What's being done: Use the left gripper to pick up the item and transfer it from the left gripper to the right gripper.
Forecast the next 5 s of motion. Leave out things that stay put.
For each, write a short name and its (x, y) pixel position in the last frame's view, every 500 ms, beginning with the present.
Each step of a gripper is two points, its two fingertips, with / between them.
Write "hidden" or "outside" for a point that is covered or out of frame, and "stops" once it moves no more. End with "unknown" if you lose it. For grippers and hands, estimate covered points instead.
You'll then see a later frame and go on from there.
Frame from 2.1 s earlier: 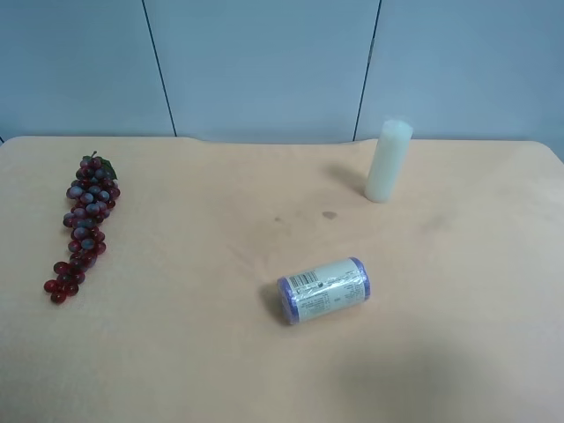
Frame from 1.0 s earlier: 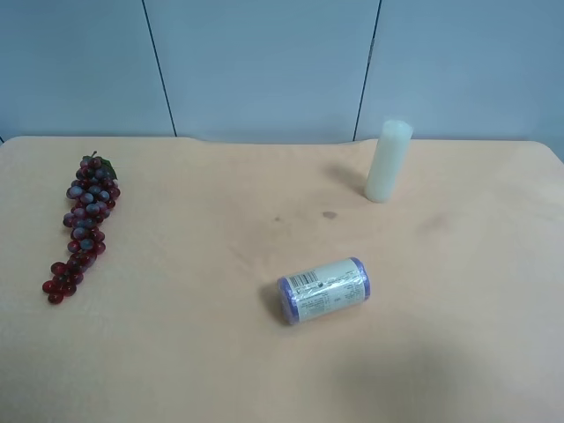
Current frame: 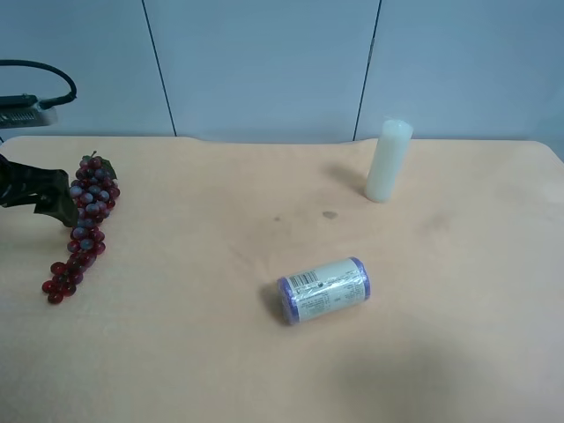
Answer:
bunch of purple grapes: (85, 224) (84, 225) (83, 227) (80, 223) (61, 206) (32, 173) (81, 165) (143, 178) (163, 185) (183, 190) (192, 142)
left gripper: (75, 226)/(0, 226) (82, 237)/(26, 237) (90, 248)/(52, 249) (86, 239)/(61, 243) (55, 195)/(38, 203) (24, 133)/(12, 145) (76, 122)/(65, 140) (143, 144)/(131, 163) (162, 156)/(150, 174) (181, 166)/(168, 183) (192, 112)/(177, 130)
right gripper: outside outside outside outside outside outside outside outside outside (486, 183)/(555, 136) (323, 142)/(371, 82)

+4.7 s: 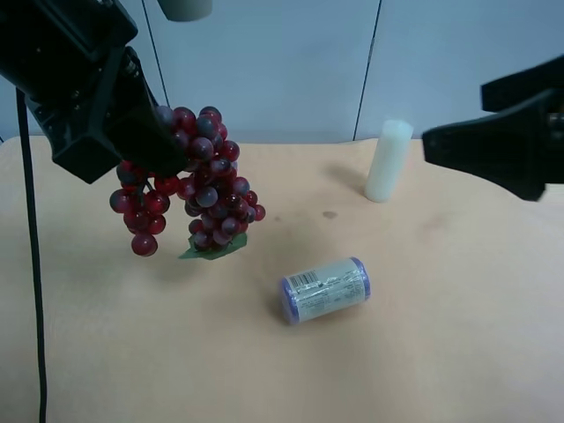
bunch of purple grapes: (189, 180) (195, 120) (188, 122) (182, 126) (176, 129) (172, 136) (173, 147) stops
left gripper: (188, 160)/(173, 176) (194, 86)/(179, 104) (193, 87)/(178, 105) (190, 89)/(177, 111) (171, 70)/(179, 126) (126, 40)/(160, 128) outside outside outside outside outside
right gripper: (423, 146)/(482, 96) (266, 140)/(308, 74) (210, 161)/(246, 97) (165, 179)/(195, 120) (174, 166)/(193, 128) (182, 156)/(190, 134) stops

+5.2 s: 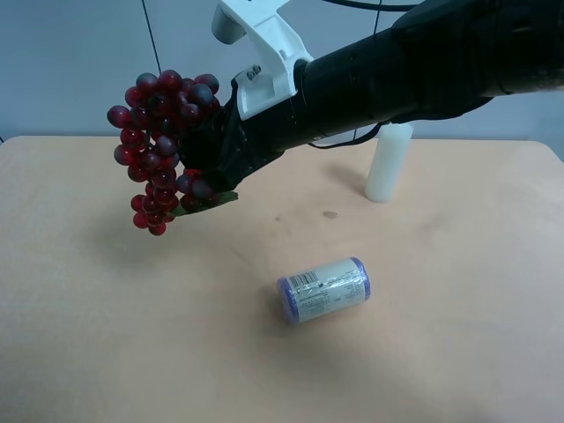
bunch of purple grapes: (172, 145) (242, 144) (316, 146) (385, 145) (383, 138) (348, 158) (319, 177) (318, 186) (317, 195) (316, 204) (316, 204)
right gripper: (181, 156)/(189, 134) (248, 157)/(246, 135) (317, 161)/(306, 138) (378, 160)/(357, 137) (377, 151)/(355, 134) (342, 170)/(324, 159) (316, 179)/(299, 175) (339, 136)/(304, 144) (363, 92)/(309, 113) (383, 54)/(314, 85) outside

